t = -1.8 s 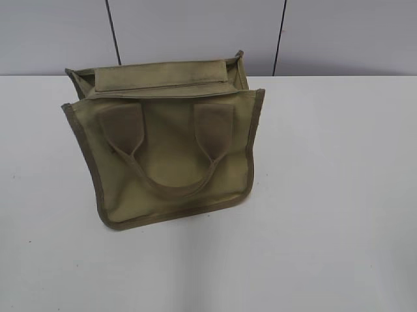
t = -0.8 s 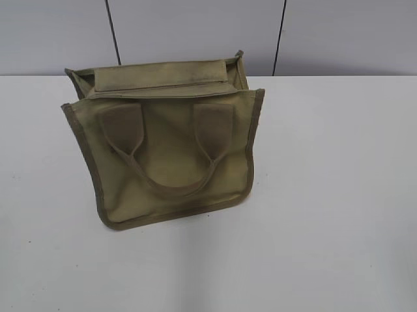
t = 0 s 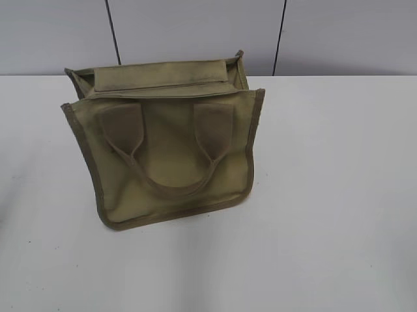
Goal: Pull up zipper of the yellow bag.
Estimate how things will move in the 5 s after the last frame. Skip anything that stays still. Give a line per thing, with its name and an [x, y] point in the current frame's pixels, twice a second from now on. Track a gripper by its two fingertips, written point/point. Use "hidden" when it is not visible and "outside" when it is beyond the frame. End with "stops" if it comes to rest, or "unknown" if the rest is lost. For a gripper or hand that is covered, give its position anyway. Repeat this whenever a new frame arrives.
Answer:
robot's left gripper: outside outside/[20, 123] [82, 150]/[95, 158] [100, 141]/[111, 147] [106, 148]/[107, 148] [76, 116]/[76, 116] [44, 74]/[44, 75] [48, 74]/[48, 74] [51, 72]/[51, 73] [52, 59]/[52, 59] [48, 56]/[49, 56]
robot's right gripper: outside outside outside outside outside outside outside outside [316, 108]/[355, 99] [111, 51]/[148, 51] [50, 65]/[86, 70]

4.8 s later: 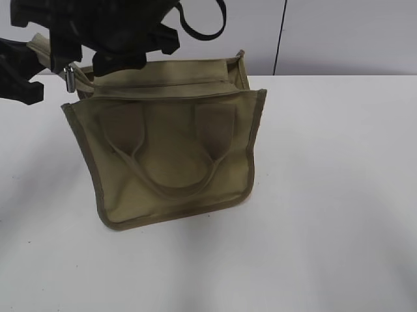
robot's left gripper: [49, 55]/[49, 55] [47, 53]/[47, 53] [46, 50]/[46, 50] [42, 56]/[42, 57] [43, 63]/[44, 63] [34, 72]/[34, 72] [31, 76]/[32, 76] [9, 119]/[36, 124] outside/[21, 237] outside outside
robot's right gripper: [58, 63]/[95, 67] [50, 76]/[83, 78] [61, 76]/[70, 77] [68, 77]/[68, 77] [107, 83]/[107, 83] [150, 100]/[150, 100] [242, 84]/[242, 84] [231, 82]/[260, 74] [263, 50]/[300, 39] [407, 206]/outside outside

